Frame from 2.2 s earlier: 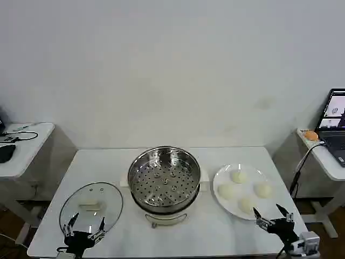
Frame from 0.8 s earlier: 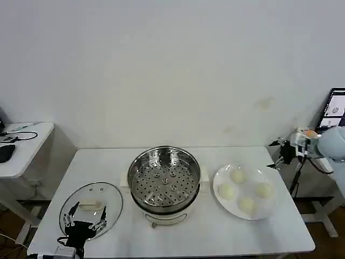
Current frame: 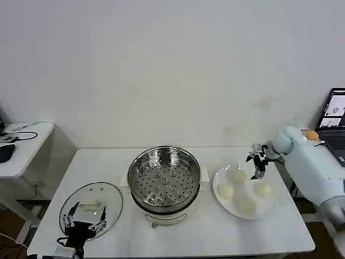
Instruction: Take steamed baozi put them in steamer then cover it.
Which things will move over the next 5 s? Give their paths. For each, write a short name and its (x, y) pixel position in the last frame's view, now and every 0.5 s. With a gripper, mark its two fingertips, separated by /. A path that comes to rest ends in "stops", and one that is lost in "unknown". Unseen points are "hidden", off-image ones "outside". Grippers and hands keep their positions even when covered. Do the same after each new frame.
white baozi: (239, 176) (238, 176) (239, 175) (240, 170) (232, 151) (192, 136) (174, 145) (163, 157) (161, 160) stops
robot's right gripper: (245, 181)/(241, 166) (239, 185)/(235, 171) (239, 183)/(236, 171) (242, 177)/(240, 166) (223, 149)/(220, 137) (184, 143)/(175, 131) (173, 157)/(159, 151) (170, 162)/(156, 160) (169, 165)/(152, 162) (169, 164)/(152, 160) (169, 149)/(153, 137)

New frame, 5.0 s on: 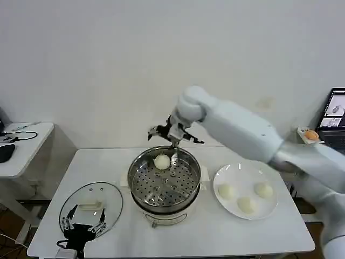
white baozi: (226, 191) (226, 191) (226, 191) (226, 191) (226, 191) (227, 190) (227, 188) (229, 180) (218, 156) (183, 144) (157, 162)
robot's left gripper: (81, 201)/(104, 204) (83, 196)/(107, 200) (83, 196)/(107, 199) (83, 198)/(106, 201) (82, 199)/(105, 202) (82, 200)/(106, 203) (82, 200)/(106, 203) (84, 198)/(107, 202) (83, 194)/(108, 198) (80, 191)/(105, 195) (78, 190)/(104, 193)
robot's right gripper: (169, 149)/(153, 137) (215, 147)/(207, 129) (234, 169)/(231, 151) (229, 194)/(226, 177) (227, 198)/(225, 183) (227, 201)/(225, 186) (226, 198)/(224, 185) (231, 185)/(230, 173) (214, 153)/(213, 139) (173, 156)/(171, 142) (153, 176)/(151, 162)

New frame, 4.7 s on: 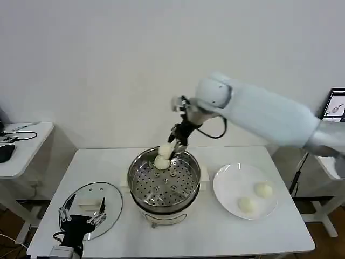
white baozi: (167, 151) (150, 169) (145, 176) stops
robot's left gripper: (79, 191)/(104, 194) (79, 189)/(104, 192) (78, 190)/(104, 192) (78, 189)/(103, 192) (82, 189)/(107, 192) (85, 190)/(110, 194) (85, 195)/(110, 198) (86, 197)/(110, 200) stops
robot's right gripper: (162, 164)/(160, 150) (149, 181)/(146, 168) (145, 185)/(142, 172) (145, 185)/(142, 169) (166, 169)/(162, 152) (224, 174)/(216, 156) (246, 196)/(238, 179) (254, 210)/(245, 194) (252, 214)/(244, 197) (250, 215)/(243, 199) (248, 211)/(242, 198)

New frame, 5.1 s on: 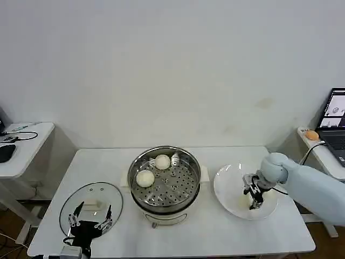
white baozi: (246, 202) (240, 174) (212, 141) (179, 160) (165, 188) (161, 195) (159, 197) stops
robot's left gripper: (87, 199)/(110, 201) (87, 195)/(110, 198) (83, 195)/(107, 197) (82, 195)/(106, 197) (79, 193)/(104, 195) (79, 194)/(104, 196) (80, 194)/(105, 196) (84, 192)/(109, 195) (90, 189)/(114, 193) (91, 192)/(114, 195) (89, 195)/(113, 199)
robot's right gripper: (248, 210)/(243, 197) (239, 177)/(234, 164) (208, 150)/(201, 137) (177, 175)/(162, 166) (170, 196)/(154, 193) (171, 200)/(153, 198) (172, 197)/(152, 195) (180, 171)/(162, 163) (224, 169)/(213, 151) (255, 183)/(249, 166) (263, 193)/(257, 177)

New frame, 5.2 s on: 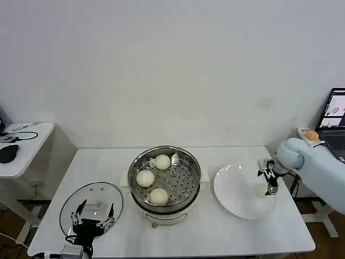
white baozi: (264, 189) (264, 189) (264, 189) (264, 189) (263, 188) (257, 174) (223, 155) (187, 159) (179, 174) (182, 177) (184, 177)
robot's left gripper: (89, 197)/(113, 200) (89, 197)/(113, 200) (89, 198)/(112, 201) (89, 198)/(112, 201) (90, 198)/(113, 202) (89, 194)/(112, 197) (87, 188)/(111, 191) (80, 183)/(105, 186) (76, 182)/(101, 184) stops
robot's right gripper: (262, 195)/(257, 179) (266, 198)/(260, 183) (267, 200)/(261, 184) (266, 199)/(260, 184) (266, 197)/(261, 185) (263, 184)/(260, 171) (219, 157)/(217, 142) (184, 168)/(182, 154) (179, 186)/(176, 171) (183, 185)/(180, 171) (186, 182)/(182, 165)

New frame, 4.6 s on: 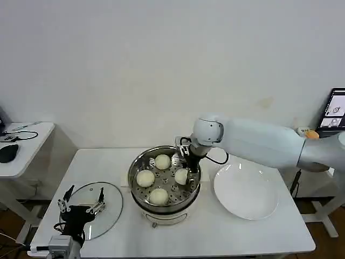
robot's left gripper: (77, 182)/(102, 184) (78, 182)/(103, 184) (81, 182)/(106, 184) (84, 181)/(109, 183) (77, 181)/(103, 183) (74, 184)/(99, 188) (75, 185)/(95, 193) (87, 191)/(96, 202) (89, 199)/(93, 210) (87, 194)/(91, 205) (88, 188)/(92, 199)
robot's right gripper: (185, 186)/(181, 170) (186, 179)/(182, 163) (187, 144)/(187, 125) (215, 92)/(227, 71) (236, 98)/(256, 84) (237, 162)/(255, 157) (248, 186)/(267, 184) (258, 185)/(278, 184) (262, 185)/(282, 185) (263, 187)/(283, 187) (263, 188)/(283, 189)

